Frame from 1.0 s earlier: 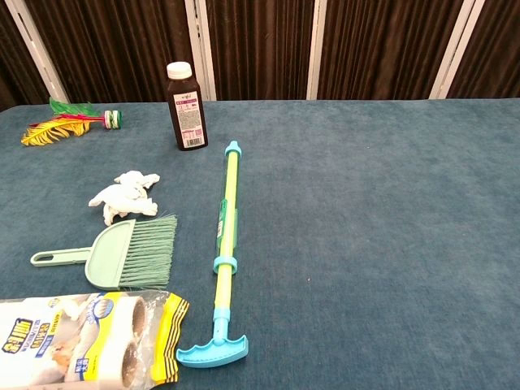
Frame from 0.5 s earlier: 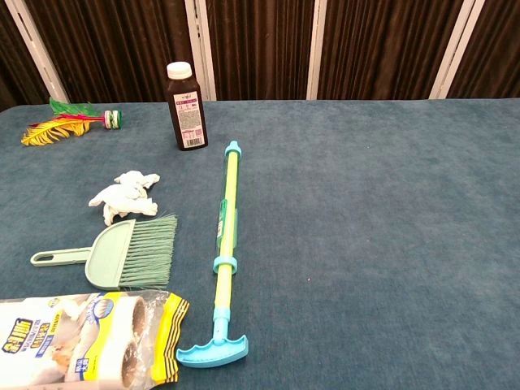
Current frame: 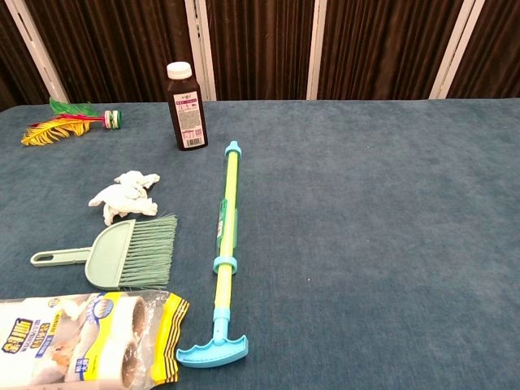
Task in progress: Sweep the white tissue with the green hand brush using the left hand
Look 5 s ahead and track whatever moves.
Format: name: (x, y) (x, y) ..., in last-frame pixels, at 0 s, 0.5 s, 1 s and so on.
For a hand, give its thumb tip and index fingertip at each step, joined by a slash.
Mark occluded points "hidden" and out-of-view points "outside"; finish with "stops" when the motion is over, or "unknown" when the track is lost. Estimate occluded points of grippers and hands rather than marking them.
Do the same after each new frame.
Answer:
green hand brush: (120, 254) (120, 254) (120, 254) (116, 253) (128, 184) (136, 178) (78, 180) hidden (80, 158) (17, 164) hidden
large crumpled white tissue: (123, 202) (123, 202) (123, 202) (123, 202) (123, 202) (112, 201) (63, 199) (29, 207) (29, 207) (25, 208) (18, 205)
small crumpled white tissue: (137, 180) (137, 180) (137, 180) (137, 180) hidden (137, 180) hidden (97, 171) hidden (56, 170) (57, 171)
left robot hand with orange fingertips: outside (41, 258)/(52, 234) (64, 266)/(73, 245) (63, 260)/(69, 245) (71, 176)/(77, 159) (87, 165)/(93, 153) (24, 171)/(31, 160) outside (29, 149)/(32, 136) outside outside

